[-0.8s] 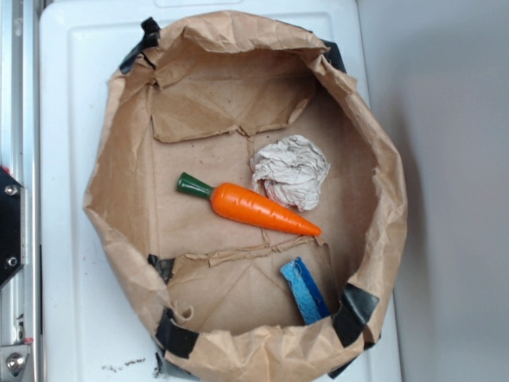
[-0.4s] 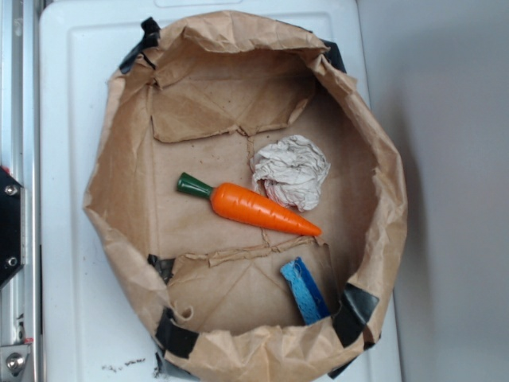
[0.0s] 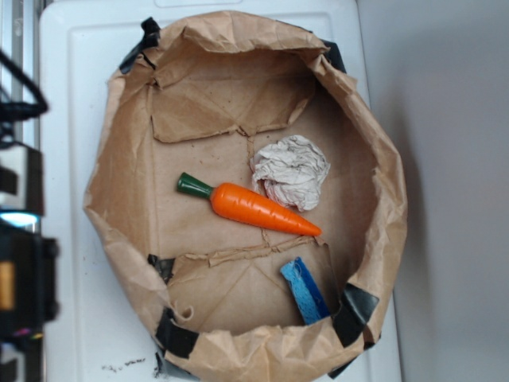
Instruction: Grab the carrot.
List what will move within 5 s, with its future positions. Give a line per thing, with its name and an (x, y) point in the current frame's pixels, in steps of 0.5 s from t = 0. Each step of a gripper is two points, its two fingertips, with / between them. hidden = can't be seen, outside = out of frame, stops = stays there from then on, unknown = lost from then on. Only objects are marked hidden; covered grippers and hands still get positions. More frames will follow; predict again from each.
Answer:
orange toy carrot: (248, 206) hidden hidden hidden hidden hidden (248, 206) (248, 206) (248, 206) (239, 197) (226, 191)
black robot gripper: outside outside outside (227, 314)/(237, 199) (244, 305)/(256, 192) (265, 292)/(279, 184) (251, 240)/(269, 143) (247, 224)/(271, 138) (248, 228)/(266, 149) (244, 228)/(262, 157) (230, 221)/(250, 156)

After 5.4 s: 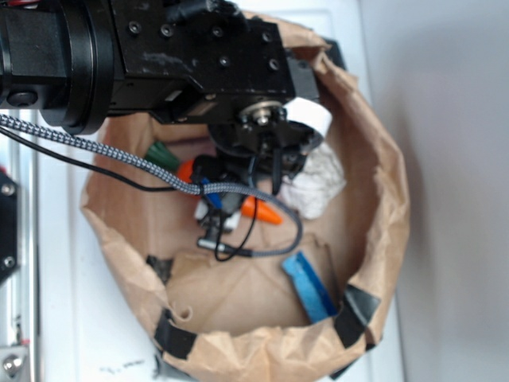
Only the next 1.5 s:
orange toy carrot: (216, 188) (214, 189) (206, 193) (199, 198)
black robot gripper: (217, 214)/(239, 153) (205, 214)/(228, 162) (198, 216)/(217, 170) (191, 219)/(207, 177)

